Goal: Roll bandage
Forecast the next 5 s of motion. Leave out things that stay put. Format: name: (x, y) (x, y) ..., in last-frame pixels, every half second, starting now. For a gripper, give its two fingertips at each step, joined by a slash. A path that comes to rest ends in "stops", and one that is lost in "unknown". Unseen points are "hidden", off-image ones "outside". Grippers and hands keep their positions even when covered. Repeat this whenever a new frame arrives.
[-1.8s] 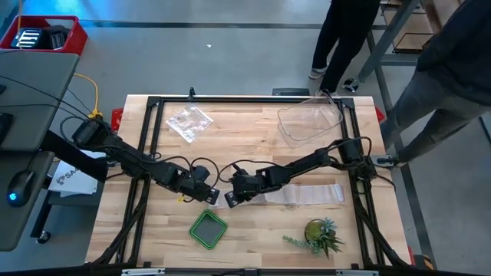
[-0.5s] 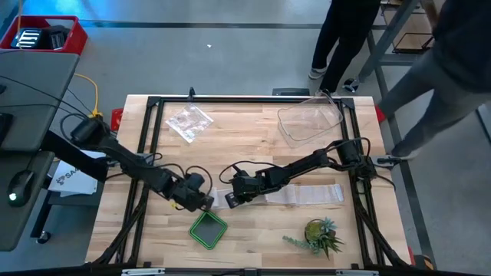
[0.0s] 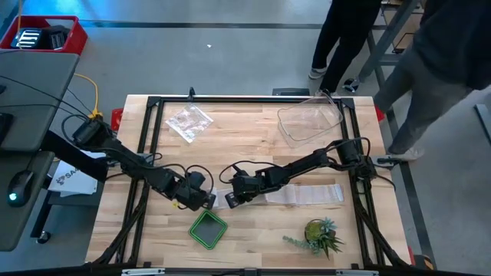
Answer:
robot's left gripper: (206, 199)/(206, 199) (205, 200)/(205, 200) (209, 198)/(209, 198) (196, 190)/(196, 190) (208, 200)/(208, 200) (202, 200)/(202, 200) (207, 200)/(207, 200) (211, 199)/(211, 199) (208, 196)/(208, 196) (209, 203)/(209, 203) (212, 199)/(212, 199)

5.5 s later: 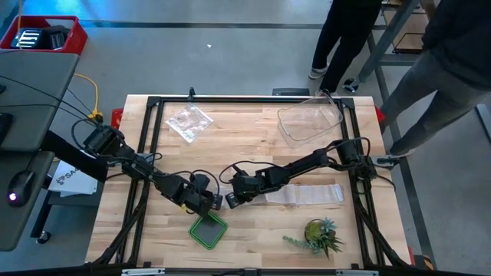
robot's left gripper: (214, 199)/(214, 199) (215, 200)/(215, 200) (217, 200)/(217, 200) (218, 200)/(218, 200) (225, 200)/(225, 200) (224, 204)/(224, 204) (220, 204)/(220, 204) (221, 197)/(221, 197) (220, 194)/(220, 194) (215, 191)/(215, 191) (208, 194)/(208, 194)

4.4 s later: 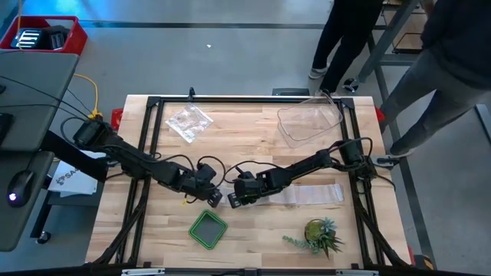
robot's left gripper: (218, 190)/(218, 190) (209, 194)/(209, 194) (212, 192)/(212, 192) (217, 195)/(217, 195) (220, 196)/(220, 196) (223, 194)/(223, 194) (224, 193)/(224, 193) (218, 188)/(218, 188) (210, 202)/(210, 202) (217, 199)/(217, 199) (225, 197)/(225, 197)

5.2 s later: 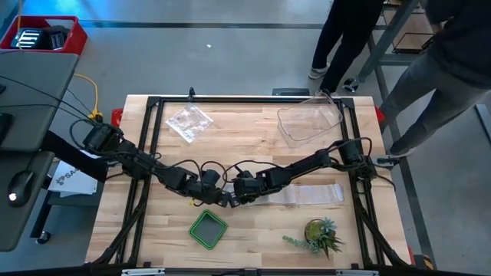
robot's left gripper: (226, 197)/(226, 197) (230, 197)/(230, 197) (232, 197)/(232, 197) (233, 197)/(233, 197) (233, 197)/(233, 197) (234, 197)/(234, 197) (237, 196)/(237, 196) (238, 196)/(238, 196) (242, 193)/(242, 193) stops
robot's right gripper: (240, 200)/(240, 200) (241, 201)/(241, 201) (242, 200)/(242, 200) (243, 199)/(246, 197) (248, 197)/(251, 195) (261, 194)/(261, 194) (258, 193)/(258, 193) (257, 193)/(257, 193) (257, 195)/(257, 195) (261, 193)/(261, 193) (285, 198)/(285, 198)

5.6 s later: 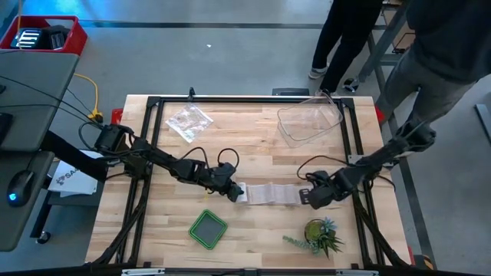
robot's left gripper: (243, 193)/(243, 193) (243, 193)/(243, 193) (245, 193)/(245, 193) (245, 190)/(245, 190) (246, 193)/(246, 193) (247, 194)/(247, 194) (237, 196)/(237, 196) (230, 195)/(230, 195) (223, 194)/(223, 194) (221, 198)/(221, 198) (214, 193)/(214, 193)
robot's right gripper: (313, 199)/(313, 199) (312, 195)/(312, 195) (326, 195)/(326, 195) (320, 191)/(320, 191) (318, 189)/(318, 189) (316, 189)/(316, 189) (309, 190)/(309, 190) (273, 193)/(273, 193) (260, 194)/(260, 194) stops

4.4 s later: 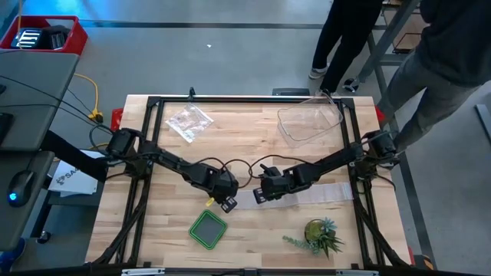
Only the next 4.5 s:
white bandage: (285, 195) (281, 194) (275, 193) stops
robot's left gripper: (222, 198)/(222, 198) (215, 193)/(215, 193) (211, 189)/(211, 189) (217, 186)/(217, 186) (201, 177)/(201, 177) (181, 177)/(181, 177) (186, 180)/(186, 180) (191, 182)/(191, 182) stops
robot's right gripper: (263, 196)/(263, 196) (260, 196)/(260, 196) (260, 195)/(260, 195) (256, 195)/(256, 195) (233, 191)/(233, 191) (234, 186)/(234, 186) (219, 192)/(219, 192) (213, 194)/(213, 194) (208, 185)/(208, 185) (211, 192)/(211, 192)

